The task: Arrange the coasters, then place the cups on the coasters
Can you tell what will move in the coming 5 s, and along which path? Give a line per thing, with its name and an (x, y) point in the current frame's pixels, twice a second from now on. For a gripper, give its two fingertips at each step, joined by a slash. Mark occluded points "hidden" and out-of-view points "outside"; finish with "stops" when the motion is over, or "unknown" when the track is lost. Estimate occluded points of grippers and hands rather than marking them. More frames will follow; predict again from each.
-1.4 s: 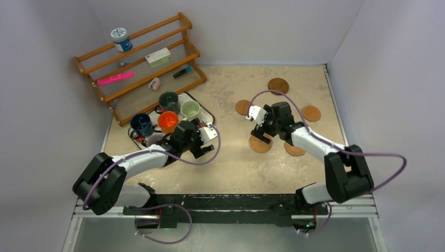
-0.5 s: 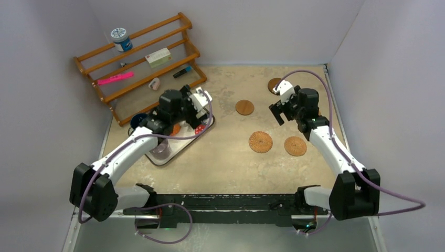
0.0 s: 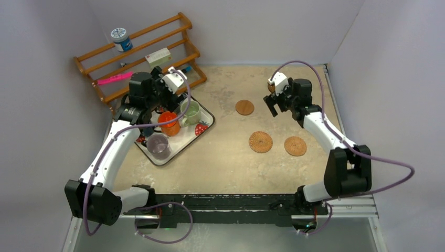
robot's left gripper: (164, 80)/(180, 97) (152, 87)/(169, 102) (159, 91)/(174, 106) (161, 90)/(176, 105) (162, 90)/(177, 105) (163, 88)/(177, 103) (160, 98)/(177, 109) stops
robot's right gripper: (268, 106)/(284, 94) (247, 104)/(260, 92) (247, 102)/(261, 92) (248, 100)/(262, 91) (248, 98)/(263, 89) (275, 77)/(294, 68) (310, 111)/(329, 105) (308, 111)/(326, 106) (308, 106)/(326, 101) (308, 103)/(326, 98) (315, 89)/(336, 84)

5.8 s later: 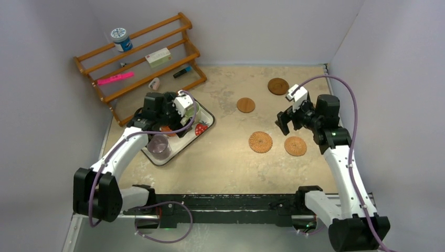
light green mug: (191, 112) (191, 112) (192, 112) (194, 113) (195, 113) (203, 112) (233, 103) (257, 104) (270, 103) stops
robot's left gripper: (180, 112)/(192, 127) (180, 114)/(192, 128) (183, 112)/(193, 123) (184, 114)/(192, 122) (187, 118)/(189, 120) (193, 117)/(195, 119) (223, 107)/(225, 109) (253, 107)/(254, 110) (262, 106)/(263, 108) (262, 105)/(268, 111) (264, 113)/(271, 120)
robot's right gripper: (276, 121)/(293, 107) (268, 143)/(278, 126) (265, 143)/(274, 126) (264, 144)/(273, 128) (262, 145)/(270, 128) (262, 141)/(271, 124) (275, 123)/(292, 114) (288, 117)/(307, 112) (293, 116)/(313, 112) stops

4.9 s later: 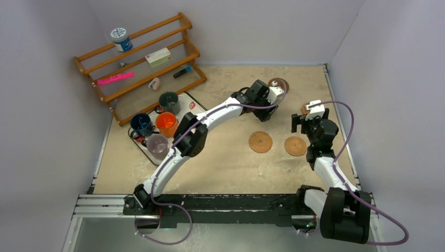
robot's left gripper: (264, 112)/(270, 119) (272, 121)/(278, 129) (256, 101)/(267, 115) (193, 94)/(209, 105) (177, 106)/(194, 117) stops
robot's right gripper: (293, 117)/(314, 113) (294, 117)/(314, 114) (291, 114)/(311, 110) (278, 110)/(295, 101) (270, 113)/(287, 107) (270, 114)/(285, 109) (268, 112)/(281, 107) (268, 112)/(279, 108) (269, 112)/(278, 109) (271, 113)/(277, 110) (273, 112)/(275, 112)

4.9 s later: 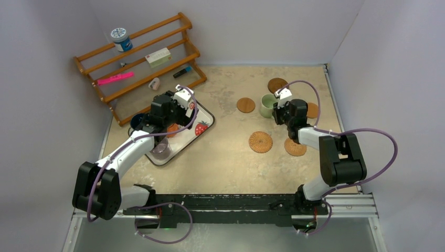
light green mug: (269, 107) (271, 108) (273, 107) (276, 93) (277, 80) (278, 79) (282, 80) (286, 74) (283, 76) (281, 78) (280, 80)
robot's left gripper: (179, 105)/(196, 116) (179, 105)/(196, 116) (179, 107)/(196, 118) (179, 107)/(196, 119) (179, 107)/(196, 118) (179, 107)/(196, 118) (179, 108)/(196, 120) (176, 111)/(190, 126) (176, 115)/(189, 131) stops
robot's right gripper: (273, 112)/(275, 111) (274, 116)/(276, 115) (276, 115)/(278, 114) (279, 103)/(281, 102) (279, 84)/(282, 83) (281, 84)/(283, 83) (285, 87)/(288, 86) (292, 78)/(294, 78) (287, 83)/(289, 82) (286, 82)/(288, 81) (284, 85)/(286, 84)

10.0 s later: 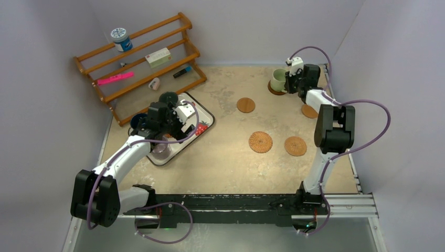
robot's left gripper: (177, 117)/(190, 132) (177, 117)/(190, 132) (177, 117)/(190, 132) (177, 117)/(189, 133) (177, 117)/(190, 133) (172, 109)/(187, 123) (155, 86)/(173, 98) (148, 88)/(165, 100) (150, 93)/(165, 105) (149, 97)/(163, 109) (148, 99)/(162, 111)
robot's right gripper: (285, 85)/(287, 84) (286, 85)/(288, 84) (286, 85)/(288, 84) (284, 86)/(290, 83) (282, 84)/(299, 77) (285, 96)/(303, 86) (284, 119)/(302, 106) (280, 140)/(296, 127) (282, 139)/(298, 127) stops

